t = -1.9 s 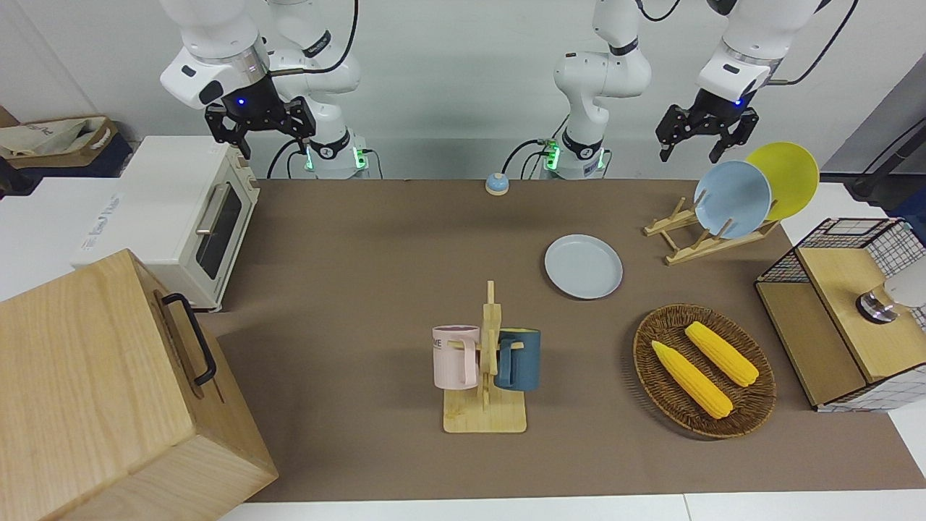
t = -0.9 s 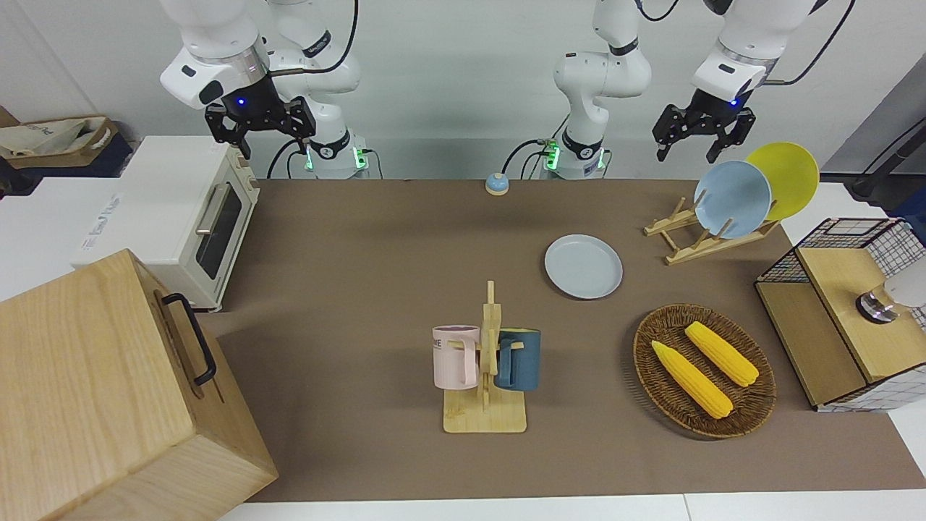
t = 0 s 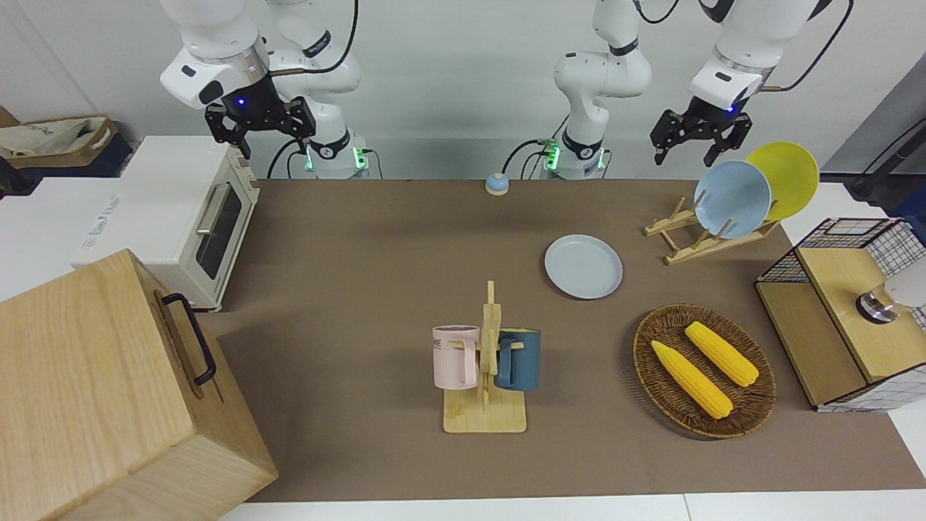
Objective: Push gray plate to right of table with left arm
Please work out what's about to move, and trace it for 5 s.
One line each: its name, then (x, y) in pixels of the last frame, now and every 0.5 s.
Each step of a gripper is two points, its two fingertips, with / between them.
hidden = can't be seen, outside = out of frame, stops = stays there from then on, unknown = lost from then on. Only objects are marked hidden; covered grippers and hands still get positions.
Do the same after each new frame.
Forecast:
right gripper: (657, 165)/(708, 166) (639, 185)/(687, 188) (629, 208)/(674, 210) (621, 224)/(663, 225) (616, 232)/(658, 234) (611, 242)/(652, 243) (606, 251)/(645, 252) (602, 259)/(638, 261) (600, 261)/(636, 262) (603, 263)/(630, 264) (608, 265)/(621, 265)

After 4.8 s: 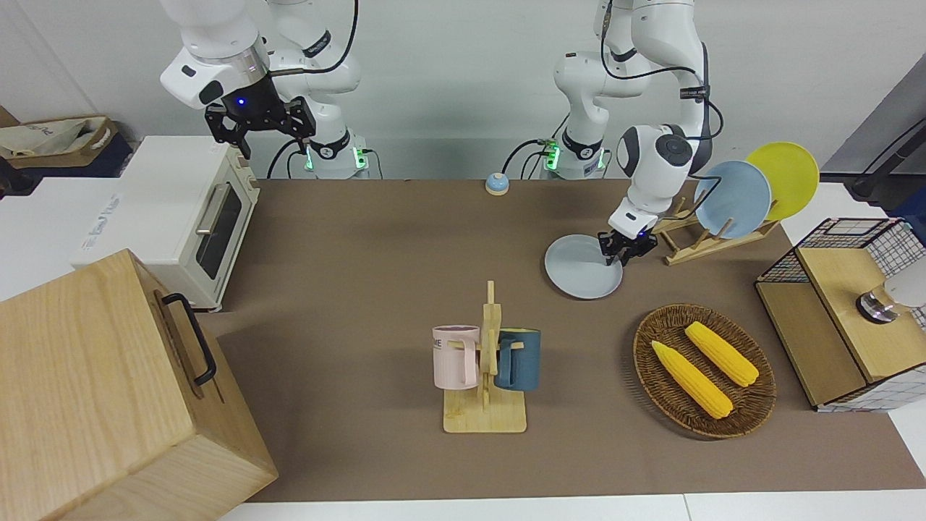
gray plate: (583, 266) (577, 265) (571, 263) (542, 261) (499, 260) (473, 260) (435, 258) (401, 256) (377, 255) (362, 255) (355, 254)
right gripper: (609, 265)/(624, 265) (605, 265)/(617, 265) (602, 265)/(609, 265) (574, 263)/(579, 263) (531, 260)/(535, 260) (504, 257)/(509, 257) (466, 254)/(471, 253) (433, 251)/(437, 250) (409, 250)/(414, 248) (395, 249)/(399, 247) (385, 249)/(395, 246)

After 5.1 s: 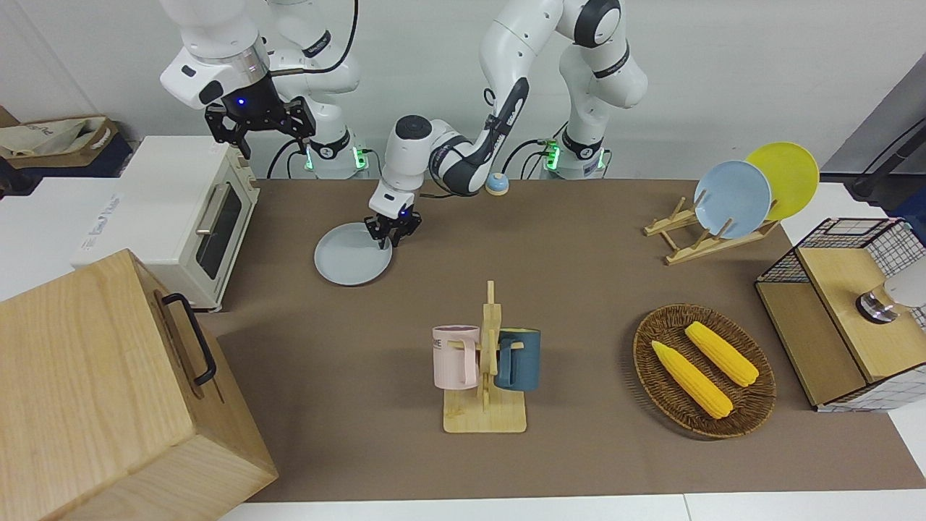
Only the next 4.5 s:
right gripper: (382, 249)/(395, 246) (377, 248)/(405, 242) (386, 242)/(423, 236) (415, 229)/(454, 225) (444, 216)/(485, 214) (498, 201)/(541, 201) (567, 186)/(611, 189) (639, 174)/(685, 179) (671, 168)/(721, 171) (671, 166)/(721, 169)

